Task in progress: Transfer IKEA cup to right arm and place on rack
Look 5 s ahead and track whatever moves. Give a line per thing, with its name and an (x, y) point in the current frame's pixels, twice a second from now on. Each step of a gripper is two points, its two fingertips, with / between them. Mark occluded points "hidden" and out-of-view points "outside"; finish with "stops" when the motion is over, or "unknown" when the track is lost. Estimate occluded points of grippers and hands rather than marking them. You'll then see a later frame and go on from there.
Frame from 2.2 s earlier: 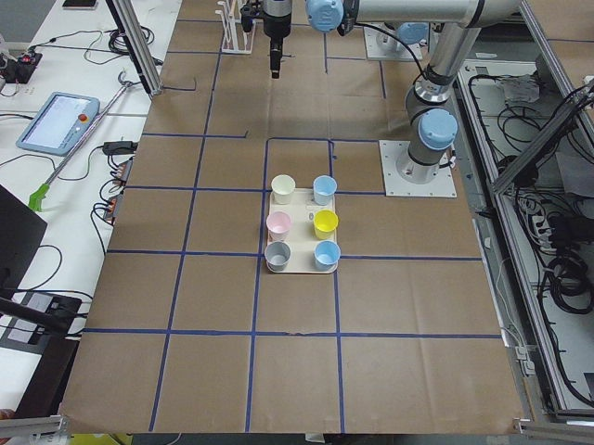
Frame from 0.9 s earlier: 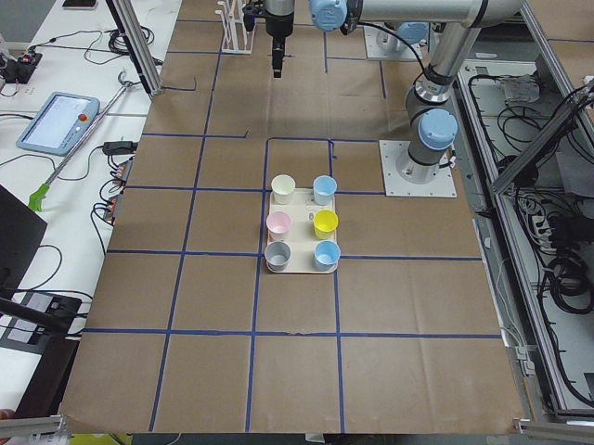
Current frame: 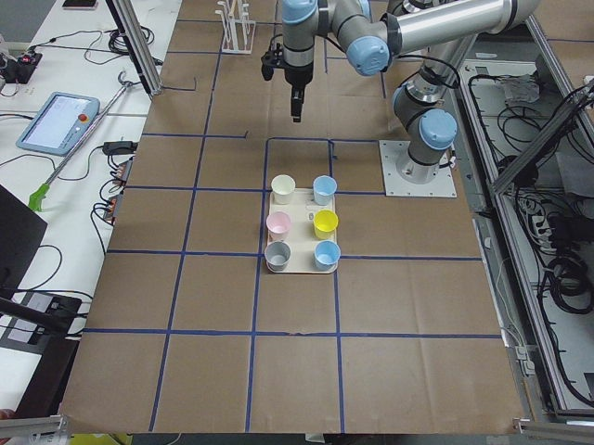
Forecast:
cream plastic cup: (283, 189) (283, 189) (283, 189) (283, 189) (283, 189) (283, 190) (282, 191) (277, 185) (262, 163) (242, 128) (225, 102)
robot's left gripper: (297, 120)/(300, 99) (305, 147)/(307, 125) (293, 164)/(294, 141) (285, 181)/(287, 159) (285, 190)/(286, 168) (286, 190)/(287, 170) (286, 184)/(286, 179) (279, 178)/(279, 177) (263, 151)/(263, 150) (245, 118)/(246, 117) (226, 90)/(226, 89)

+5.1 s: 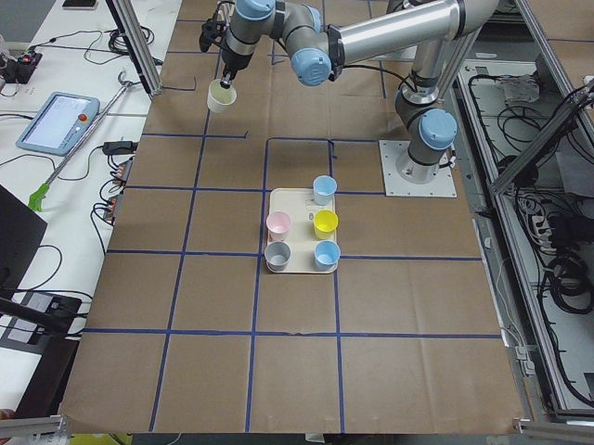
cream plastic cup: (221, 96) (229, 75) (238, 54) (246, 40) (254, 32) (256, 31) stops
robot's left gripper: (225, 86)/(225, 85) (224, 62)/(225, 61) (242, 45)/(243, 45) (257, 33)/(258, 32) (264, 25)/(265, 24) (268, 23)/(268, 22) stops
robot's right gripper: outside outside (270, 6)/(274, 10) outside/(279, 17) (267, 2)/(278, 22) (263, 7)/(275, 27) (255, 10)/(268, 30) (254, 13)/(268, 33) (253, 18)/(266, 37) stops

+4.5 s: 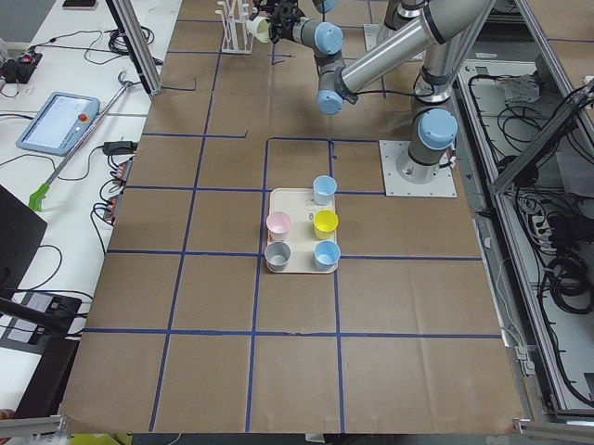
cream plastic cup: (259, 29) (259, 29) (259, 29) (259, 29) (258, 28) (256, 25) (254, 22) (250, 17) (241, 9) (232, 1) hidden
robot's left gripper: (269, 21)/(269, 20) (269, 21)/(269, 20) (268, 20)/(269, 20) (268, 20)/(269, 19) (268, 19)/(269, 18) (264, 24)/(272, 11) (266, 24)/(279, 3) (273, 31)/(286, 8) (274, 39)/(283, 14) (268, 56)/(269, 31) (283, 62)/(281, 40)
robot's right gripper: (252, 23)/(266, 41) (251, 22)/(264, 40) (251, 20)/(263, 38) (251, 22)/(262, 37) (252, 23)/(262, 37) (252, 22)/(262, 37) (251, 22)/(261, 36) (239, 8)/(248, 23) (234, 0)/(238, 10) outside outside

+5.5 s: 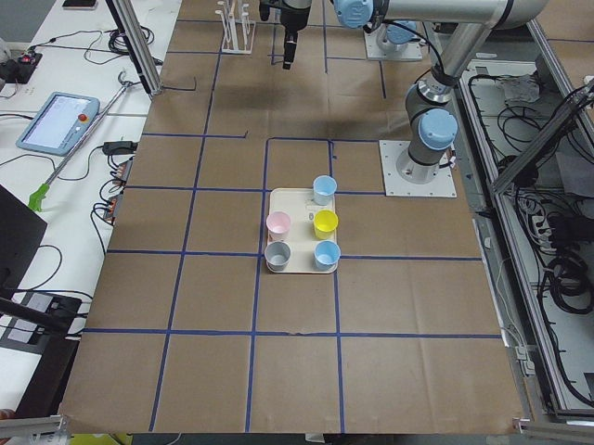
cream plastic cup: hidden (213, 0) (213, 1) (214, 4) (214, 6) (215, 8) (219, 15) (221, 20) stops
robot's left gripper: (287, 69)/(287, 49) (288, 73)/(289, 54) (289, 79)/(290, 60) (299, 86)/(300, 68) (325, 123)/(326, 103) (334, 151)/(333, 129) (326, 162)/(325, 140) (322, 175)/(319, 153) (322, 186)/(319, 164) (324, 189)/(322, 169) (325, 186)/(323, 177)
robot's right gripper: outside outside outside (209, 0)/outside (211, 6)/outside (213, 8)/outside (212, 7)/outside outside outside outside outside/(238, 14)

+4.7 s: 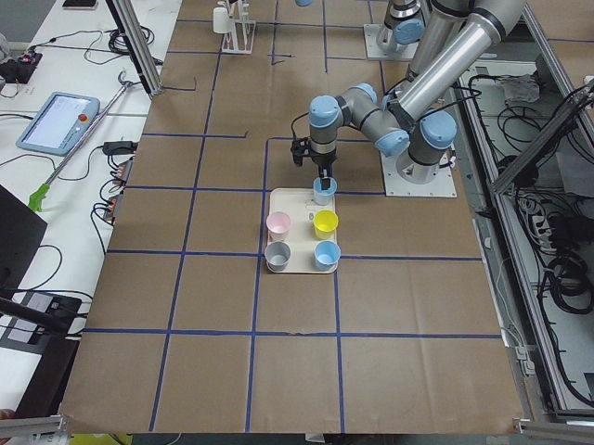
light blue plastic cup: (324, 190) (323, 189) (321, 187) (298, 163) (274, 137) (249, 111) (221, 77) (224, 63) (227, 49) (243, 37) (252, 31)
robot's left gripper: (325, 189)/(322, 170) (324, 183)/(324, 179) (321, 178)/(321, 178) (311, 156)/(311, 156) (289, 127)/(289, 127) (249, 97)/(249, 96) (225, 69)/(226, 68) (224, 54)/(225, 53) (242, 43)/(243, 43) (257, 30)/(258, 29) (263, 26)/(263, 26)
robot's right gripper: outside/(230, 2) outside/(241, 18) outside/(245, 23) (240, 5)/(249, 28) stops

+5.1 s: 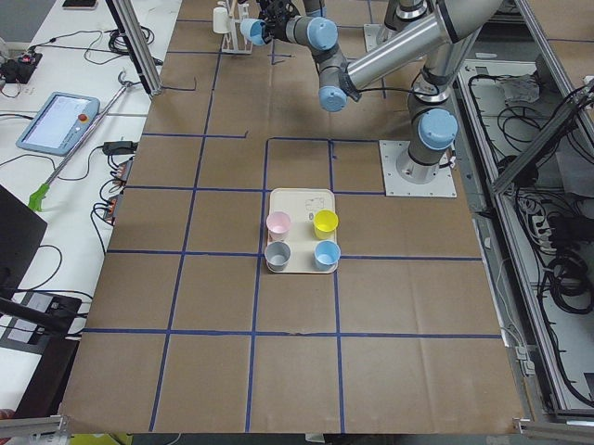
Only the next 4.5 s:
robot's left gripper: (263, 26)/(264, 25) (264, 26)/(264, 25) (263, 23)/(263, 22) (263, 21)/(263, 21) (263, 20)/(264, 20) (264, 19)/(265, 18) (265, 18)/(265, 17) (265, 17)/(265, 16) (259, 21)/(267, 8) (258, 23)/(274, 1)
robot's right gripper: (240, 6)/(250, 29) (240, 9)/(251, 33) (241, 14)/(252, 37) (242, 16)/(253, 39) stops

